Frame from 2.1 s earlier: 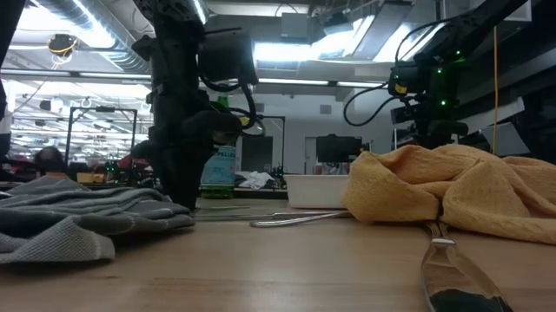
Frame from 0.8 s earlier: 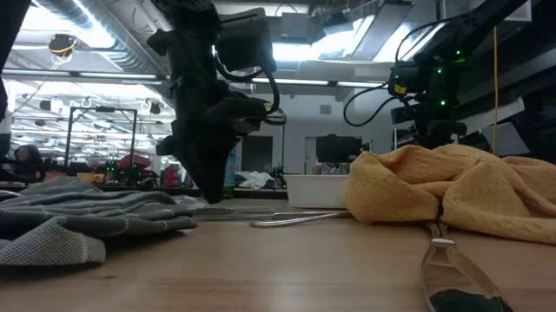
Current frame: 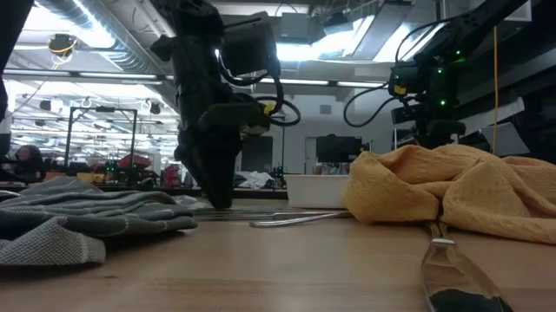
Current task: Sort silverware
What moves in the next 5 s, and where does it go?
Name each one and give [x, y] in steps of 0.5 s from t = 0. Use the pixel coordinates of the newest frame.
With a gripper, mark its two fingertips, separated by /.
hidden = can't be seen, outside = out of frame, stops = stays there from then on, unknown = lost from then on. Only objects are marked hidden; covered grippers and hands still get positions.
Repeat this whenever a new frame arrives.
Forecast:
silver table knife: [222, 209] [222, 209] [222, 209] [224, 206] [230, 202] [224, 208] [224, 208] [224, 208] [224, 208] [224, 208] [235, 199]
robot's left gripper: [221, 207]/[226, 207] [219, 216]/[224, 216] [213, 216]/[213, 216] [212, 213]/[213, 213] [218, 203]/[219, 203] [217, 203]/[218, 203] [227, 199]/[232, 200] [218, 210]/[224, 212] [215, 219]/[217, 220] [215, 220]/[217, 220] [249, 198]/[251, 197]
robot's right gripper: [429, 170]/[427, 169] [418, 143]/[417, 144] [389, 73]/[390, 77] [406, 23]/[407, 30] [429, 39]/[429, 47] [425, 60]/[425, 68] [406, 45]/[405, 54] stops

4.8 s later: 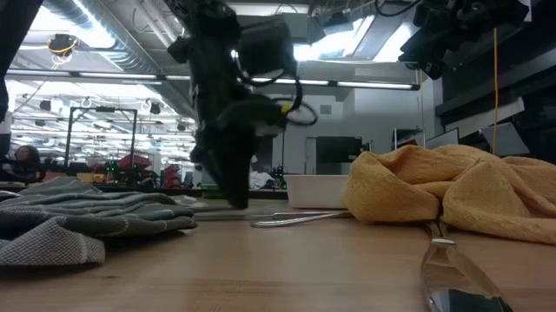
silver table knife: [232, 206] [241, 187] [301, 146] [337, 111] [363, 92] [374, 94] stops
robot's left gripper: [239, 207]/[241, 206] [267, 182]/[269, 181] [312, 141]/[315, 139] [353, 103]/[356, 99] [366, 84]/[369, 80] [372, 91]/[375, 87] stops
robot's right gripper: [404, 45]/[403, 54] [404, 45]/[403, 54] [404, 45]/[404, 55] [406, 68]/[410, 76] [398, 60]/[401, 69] [389, 63]/[392, 71] [367, 66]/[370, 74] [377, 54]/[380, 64] [381, 70]/[386, 77] [375, 78]/[380, 85] [363, 86]/[368, 93]

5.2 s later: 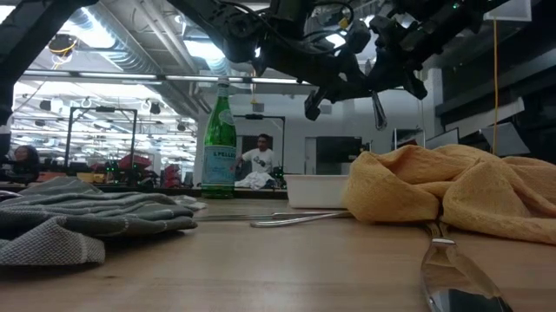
silver table knife: [375, 94] [383, 108] [408, 114] [425, 140] [428, 146] hidden hidden hidden hidden hidden hidden
robot's left gripper: [373, 91]/[376, 87] [376, 92]/[379, 88] [372, 84]/[374, 80] [337, 71]/[338, 67] [258, 34]/[258, 31] [206, 15]/[206, 11] outside [177, 16]/[176, 13] [169, 46]/[168, 44] [166, 65]/[166, 63] [165, 76]/[165, 74]
robot's right gripper: [364, 88]/[367, 92] [370, 96]/[371, 96] [404, 122]/[404, 122] [425, 155]/[424, 155] [423, 169]/[422, 169] [424, 161]/[424, 161] [458, 112]/[460, 113] [550, 102]/[554, 102] outside outside outside

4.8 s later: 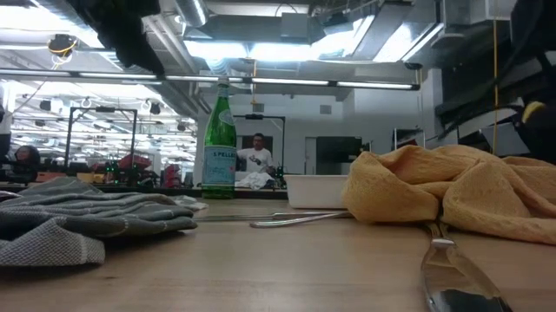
silver fork: hidden hidden hidden hidden hidden [547, 45] [461, 82] [409, 111] hidden hidden hidden
robot's left gripper: [164, 74]/[163, 72] [165, 76]/[164, 74] [165, 76]/[164, 74] [165, 76]/[164, 74] [165, 76]/[164, 74] [165, 76]/[164, 74] [171, 71]/[170, 69] [180, 62]/[180, 59] [180, 64]/[181, 60] [180, 65]/[181, 62] [183, 59]/[184, 55]
robot's right gripper: outside outside outside outside outside outside [457, 80]/[458, 81] [412, 114]/[413, 113] [403, 152]/[402, 152] [402, 186]/[402, 185] [404, 187]/[401, 184]

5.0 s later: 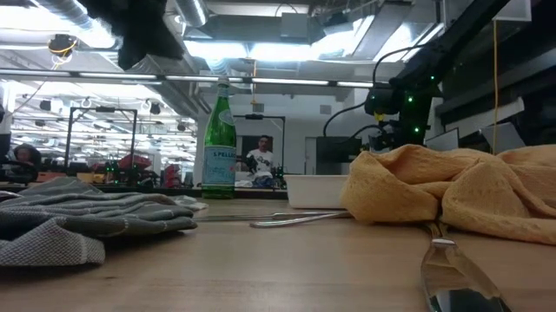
robot's left gripper: [183, 59]/[184, 55] [191, 58]/[191, 52] [252, 86]/[252, 82] [298, 105]/[299, 100] [310, 135]/[311, 131] [307, 183]/[310, 180] [303, 185]/[306, 181] [294, 205]/[301, 201] [290, 206]/[297, 204] [282, 207]/[288, 207] [280, 214]/[286, 213]
robot's right gripper: [404, 187]/[401, 184] [419, 182]/[416, 177] [400, 161]/[400, 159] [366, 130]/[367, 131] [364, 127]/[365, 128] [369, 129]/[370, 131] stops

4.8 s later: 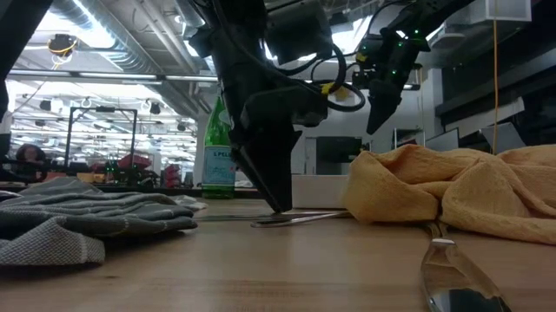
silver table knife: [270, 216] [270, 216] [270, 215] [271, 215] [276, 215] [282, 214] [283, 214] [283, 214] [277, 213] [271, 212] [268, 212]
robot's left gripper: [280, 209]/[286, 209] [274, 226]/[279, 227] [258, 230]/[259, 230] [265, 224]/[266, 225] [276, 213]/[280, 213] [290, 203]/[295, 202] [294, 200]/[298, 199] [293, 200]/[306, 197] [289, 214]/[304, 214] [265, 219]/[271, 220] [249, 223]/[251, 225]
robot's right gripper: [371, 130]/[372, 131] [371, 130]/[372, 131] [371, 130]/[372, 131] [373, 131]/[374, 132] [377, 132]/[378, 133] [379, 132]/[380, 134] [379, 132]/[380, 134] [379, 132]/[380, 133] [373, 93]/[373, 99] [393, 49]/[392, 56] [401, 52]/[400, 61]

